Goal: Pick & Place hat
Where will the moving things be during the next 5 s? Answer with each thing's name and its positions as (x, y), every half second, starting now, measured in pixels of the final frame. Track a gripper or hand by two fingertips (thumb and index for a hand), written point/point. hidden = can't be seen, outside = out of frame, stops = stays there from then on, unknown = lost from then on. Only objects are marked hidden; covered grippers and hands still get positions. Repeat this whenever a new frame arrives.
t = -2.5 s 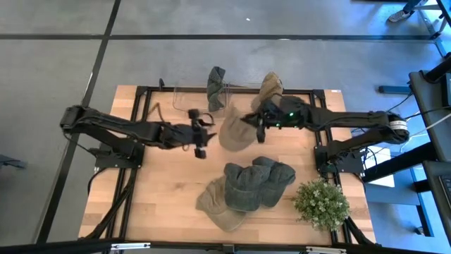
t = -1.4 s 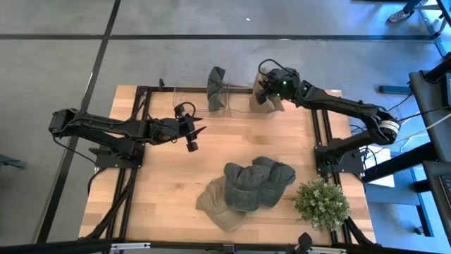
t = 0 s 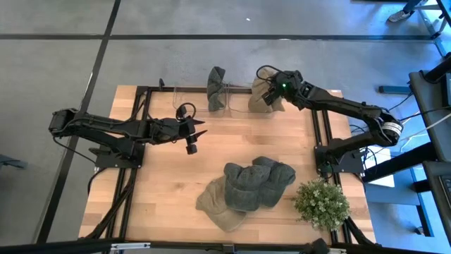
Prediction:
dark grey baseball cap: (245, 186) (245, 186) (245, 186) (245, 187) (245, 188) (245, 188) (245, 188) (245, 188) (241, 174) (234, 164) (232, 166)
robot's left gripper: (205, 123)/(207, 130) (207, 129)/(209, 136) (223, 141)/(224, 148) (230, 156)/(229, 163) (234, 162)/(232, 168) (232, 168)/(229, 174) (231, 169)/(229, 175) (230, 172)/(230, 172) (233, 157)/(233, 157) (224, 154)/(224, 154) (221, 163)/(221, 163)
robot's right gripper: (270, 85)/(277, 80) (265, 95)/(272, 88) (258, 139)/(261, 129) (260, 139)/(264, 129) (260, 138)/(264, 129) (260, 138)/(264, 129) (260, 138)/(263, 129) (259, 138)/(264, 129) (258, 142)/(262, 135) (256, 142)/(259, 133) (254, 149)/(252, 138)

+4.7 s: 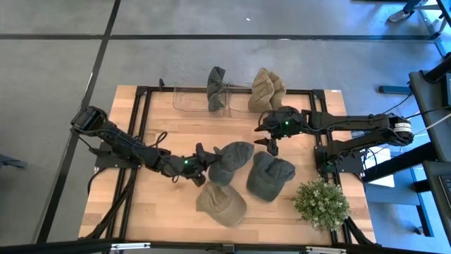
dark grey baseball cap: (230, 162) (232, 168) (230, 169) (229, 168) (230, 165) (233, 159) (236, 153) (241, 150) (240, 152) (234, 156) (233, 158)
robot's left gripper: (222, 157)/(222, 157) (222, 165)/(222, 165) (221, 162)/(221, 162) (221, 163)/(221, 163) (221, 161)/(221, 161) (221, 160)/(221, 160) (221, 156)/(222, 158) (222, 139)/(224, 145) (228, 137)/(229, 144) stops
robot's right gripper: (254, 142)/(255, 131) (254, 151)/(252, 141) (255, 159)/(251, 150) (254, 158)/(251, 148) (254, 164)/(250, 155) (250, 160)/(249, 160) (251, 150)/(250, 150) (252, 144)/(252, 144) (252, 155)/(252, 155) (247, 168)/(247, 168) (243, 168)/(242, 168)

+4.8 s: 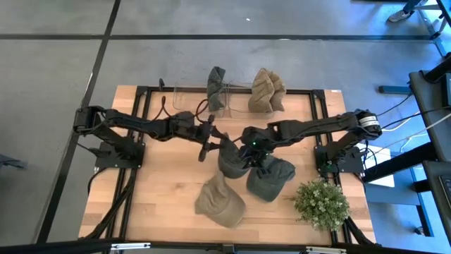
dark grey baseball cap: (234, 157) (232, 158) (231, 157) (230, 158) (230, 158) (228, 156) (222, 146) (215, 136) (210, 118) (205, 95) (209, 95)
hand on the left: outside outside outside outside outside outside outside outside outside (141, 251)/(134, 240) (161, 236)/(147, 219)
robot's left gripper: (229, 140)/(228, 147) (231, 139)/(229, 146) (234, 141)/(232, 148) (234, 146)/(231, 152) (233, 148)/(230, 154) (232, 151)/(231, 154) (233, 148)/(232, 149) (220, 133)/(219, 135) (202, 100)/(202, 102) (198, 80)/(198, 82) (206, 80)/(206, 82)
robot's right gripper: (244, 169)/(244, 168) (242, 168)/(241, 168) (242, 166)/(241, 166) (242, 163)/(241, 163) (241, 163)/(241, 163) (241, 163)/(241, 163) (241, 158)/(240, 155) (252, 154)/(251, 148) (255, 143)/(255, 137) (252, 133)/(253, 127) (252, 127)/(254, 122)

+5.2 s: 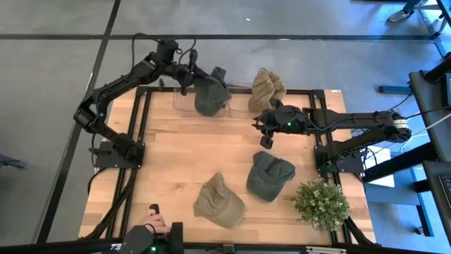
dark grey baseball cap: (211, 95) (212, 93) (213, 92) (214, 90) (213, 89) (205, 91) (188, 97) stops
hand on the left: (168, 229)/(153, 211) (172, 228)/(156, 210) (176, 227)/(159, 210) (180, 226)/(161, 209) (176, 222)/(156, 208) (172, 224)/(151, 209) (166, 229)/(146, 212) outside outside outside outside
robot's left gripper: (209, 77)/(209, 78) (209, 78)/(209, 79) (211, 74)/(211, 75) (215, 81)/(214, 82) (214, 76)/(213, 78) (212, 75)/(210, 80) (208, 77)/(206, 83) (187, 92)/(186, 98) (171, 98)/(174, 104) (169, 102)/(173, 107) (175, 95)/(179, 100)

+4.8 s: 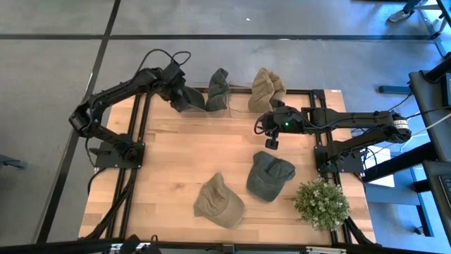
dark grey baseball cap: (189, 99) (189, 99) (188, 94) (198, 87) (201, 87) (208, 88) stops
robot's left gripper: (174, 97)/(178, 101) (176, 95)/(181, 99) (177, 89)/(177, 89) (195, 87)/(195, 87) (192, 86)/(192, 86) (205, 84)/(205, 84) (208, 89)/(208, 89) (214, 83)/(216, 86) (211, 75)/(217, 81) (213, 82)/(218, 88) (215, 79)/(220, 86)

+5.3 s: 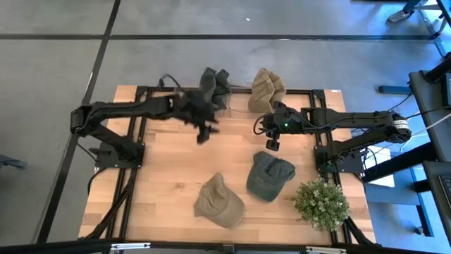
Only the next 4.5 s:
tan baseball cap: (219, 202) (219, 202) (219, 202) (219, 202) (219, 202) (221, 199) (222, 197) (224, 191) (225, 182) (226, 177)
robot's left gripper: (219, 123)/(220, 131) (204, 159)/(206, 167) (201, 182)/(205, 189) (198, 186)/(202, 192) (201, 192)/(205, 198) (203, 189)/(207, 196) (208, 185)/(208, 186) (218, 171)/(218, 171) (220, 158)/(220, 158) (223, 155)/(223, 155)
robot's right gripper: (259, 129)/(261, 124) (259, 129)/(260, 124) (259, 130)/(260, 125) (259, 130)/(260, 125) (259, 130)/(261, 125) (257, 129)/(259, 125) (255, 128)/(257, 124) (246, 137)/(246, 132) (230, 151)/(230, 146) (232, 160)/(230, 156)

